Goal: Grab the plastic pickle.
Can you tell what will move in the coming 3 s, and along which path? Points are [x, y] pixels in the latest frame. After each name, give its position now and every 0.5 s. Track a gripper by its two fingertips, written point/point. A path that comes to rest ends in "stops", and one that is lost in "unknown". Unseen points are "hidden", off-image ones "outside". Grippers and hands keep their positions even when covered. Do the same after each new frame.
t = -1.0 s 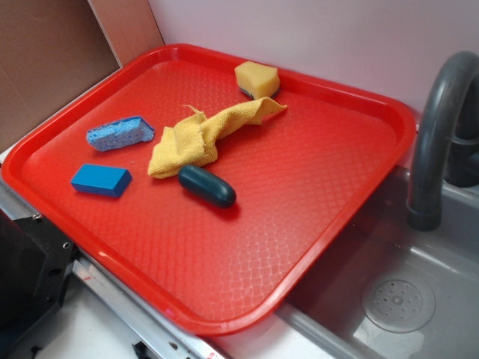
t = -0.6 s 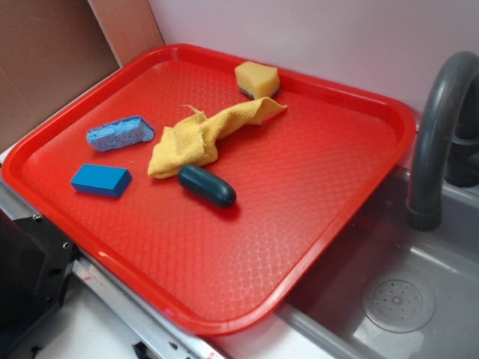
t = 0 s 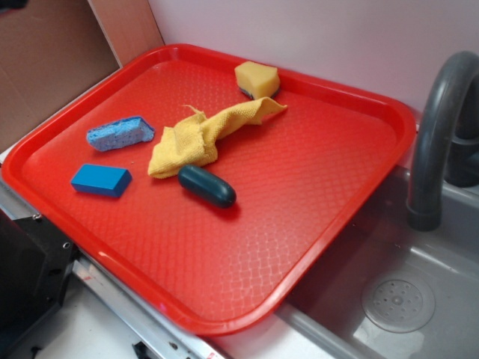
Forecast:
dark green plastic pickle: [207, 186] [207, 186] [207, 186] [206, 186] [203, 179] [195, 160] [187, 142]
robot's right gripper: outside/[18, 8] [65, 105]/[137, 73] [155, 169]/[214, 133] [187, 187]/[240, 154] [193, 217]/[247, 186] [200, 209]/[240, 186] [192, 180]/[227, 166]

